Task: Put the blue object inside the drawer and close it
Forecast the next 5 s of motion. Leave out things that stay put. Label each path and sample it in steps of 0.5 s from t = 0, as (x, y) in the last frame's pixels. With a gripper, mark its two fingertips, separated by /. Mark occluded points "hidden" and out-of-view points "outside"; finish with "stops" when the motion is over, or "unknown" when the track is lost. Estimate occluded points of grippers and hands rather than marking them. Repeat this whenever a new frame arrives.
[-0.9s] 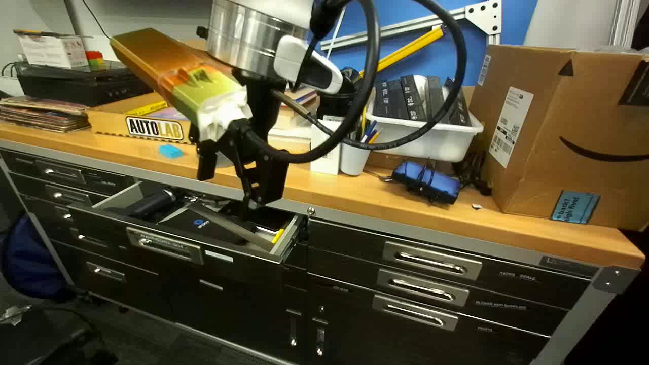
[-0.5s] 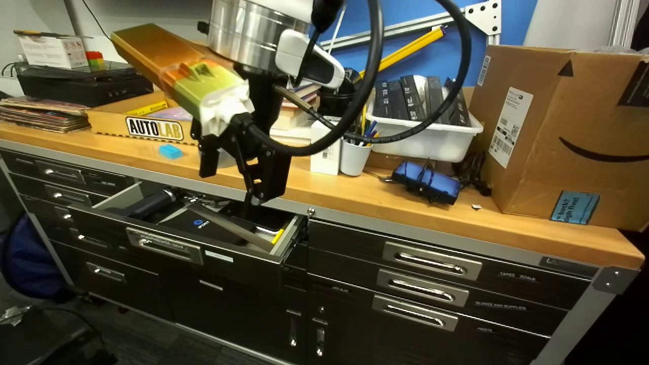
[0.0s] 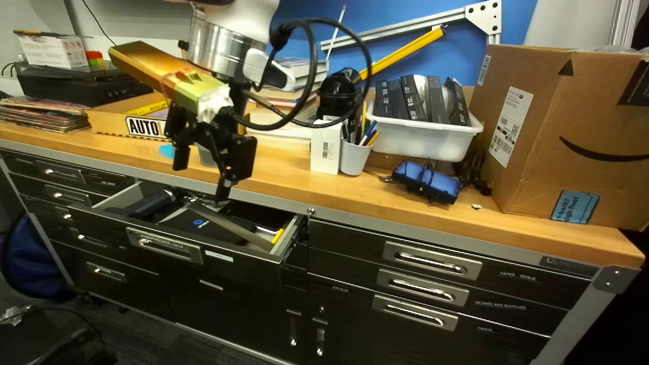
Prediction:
small blue block: (170, 151) (170, 151) (170, 151) (170, 151) (170, 151) (172, 152) (175, 156) (184, 174) (205, 207) (210, 229) (210, 229)
gripper: (221, 199)/(182, 173) (195, 181)/(157, 169) (194, 168)/(159, 164) (185, 159)/(153, 159) (178, 155)/(146, 156) (187, 149)/(158, 150) (188, 156)/(164, 156) (199, 176)/(175, 169) (222, 216)/(195, 205) (226, 223)/(193, 207) (222, 243)/(188, 226)

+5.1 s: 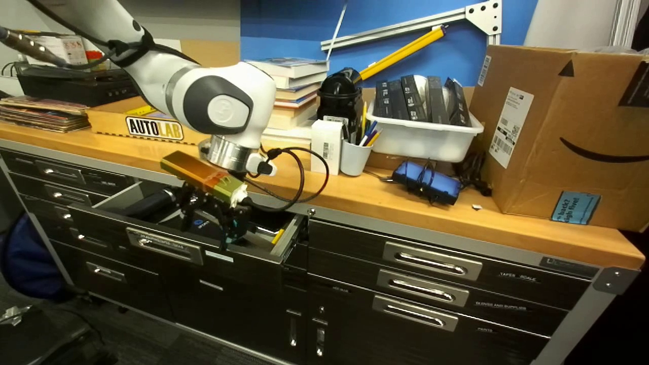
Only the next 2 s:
black drawer with metal handle: (195, 226) (195, 226) (201, 220) (208, 214) (214, 209)
gripper: (221, 251)/(186, 232) (225, 296)/(189, 273) (249, 275)/(220, 255) (269, 242)/(246, 224) (262, 226)/(241, 205)

